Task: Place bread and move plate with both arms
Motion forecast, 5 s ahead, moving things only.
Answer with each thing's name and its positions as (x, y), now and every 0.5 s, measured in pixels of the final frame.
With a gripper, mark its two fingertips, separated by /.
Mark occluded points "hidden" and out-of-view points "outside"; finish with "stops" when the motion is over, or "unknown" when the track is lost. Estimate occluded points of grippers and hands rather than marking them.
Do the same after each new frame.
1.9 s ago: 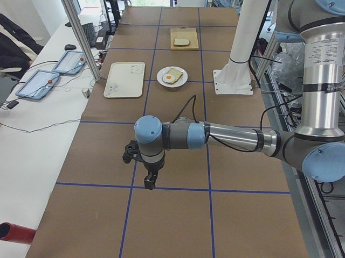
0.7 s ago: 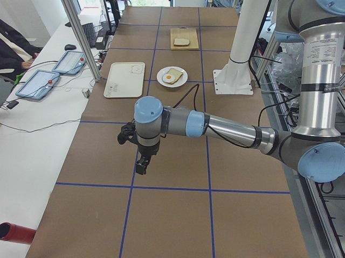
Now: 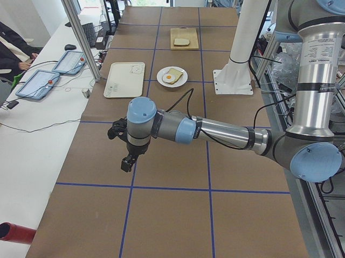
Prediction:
robot's right gripper: (168, 5)/(167, 0) (170, 15)/(171, 13) (175, 28)/(176, 26) (177, 38)/(178, 35) (179, 41)/(179, 38) (180, 42)/(180, 39) (181, 42)/(181, 41) (181, 42)/(181, 42) (181, 39)/(181, 39) (180, 37)/(180, 37) (179, 33)/(179, 33)

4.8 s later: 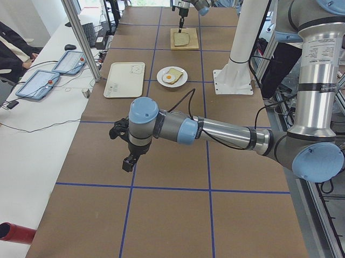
plain bread slice: (182, 39) (178, 37) (172, 41) (171, 54) (173, 66) (172, 70) (171, 73) stops
robot's left gripper: (130, 169)/(143, 154) (130, 169)/(143, 154) (130, 169)/(143, 154) (130, 171)/(143, 155) (132, 173)/(144, 157) (132, 173)/(144, 157) (132, 173)/(144, 157) (133, 165)/(145, 149) (131, 144)/(143, 129) (147, 114)/(152, 99) (161, 100)/(163, 86)
robot's right gripper: (180, 34)/(180, 34) (178, 31)/(178, 31) (169, 34)/(169, 34) (167, 46)/(167, 46) (170, 63)/(170, 63) (169, 68)/(169, 68) (167, 69)/(165, 69) (159, 59)/(156, 58) (146, 41)/(147, 37) (152, 22)/(151, 16) (167, 10)/(165, 5)

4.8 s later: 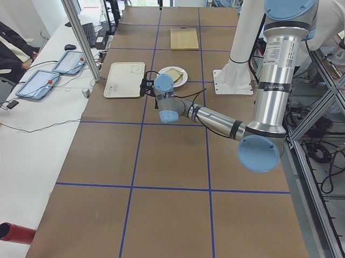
plain bread slice: (171, 76) (171, 76) (171, 76) (171, 76) (171, 76) (172, 73) (161, 71) (147, 71) (132, 70) (124, 74) (122, 77)
white plate with egg toast: (172, 77) (172, 77) (172, 77) (172, 77) (172, 77) (172, 74) (161, 73) (147, 73) (132, 72) (124, 76) (122, 79)
robot's left gripper: (156, 105)/(159, 90) (170, 94)/(170, 81) (178, 90)/(177, 79) (179, 87)/(179, 81) (179, 87)/(179, 82) (179, 83)/(179, 82) (178, 77)/(178, 76) (165, 72)/(165, 72) (143, 74)/(143, 73) (134, 79)/(133, 79) (139, 84)/(137, 79)
robot's right gripper: (161, 12)/(159, 7) (171, 8)/(170, 2) stops

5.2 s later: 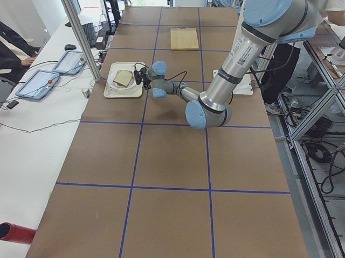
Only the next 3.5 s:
robot's left gripper: (143, 87)/(141, 77) (138, 102)/(141, 90) (122, 131)/(131, 121) (123, 172)/(135, 157) (139, 196)/(148, 177) (144, 197)/(152, 178) (145, 196)/(154, 177) (149, 197)/(157, 178)

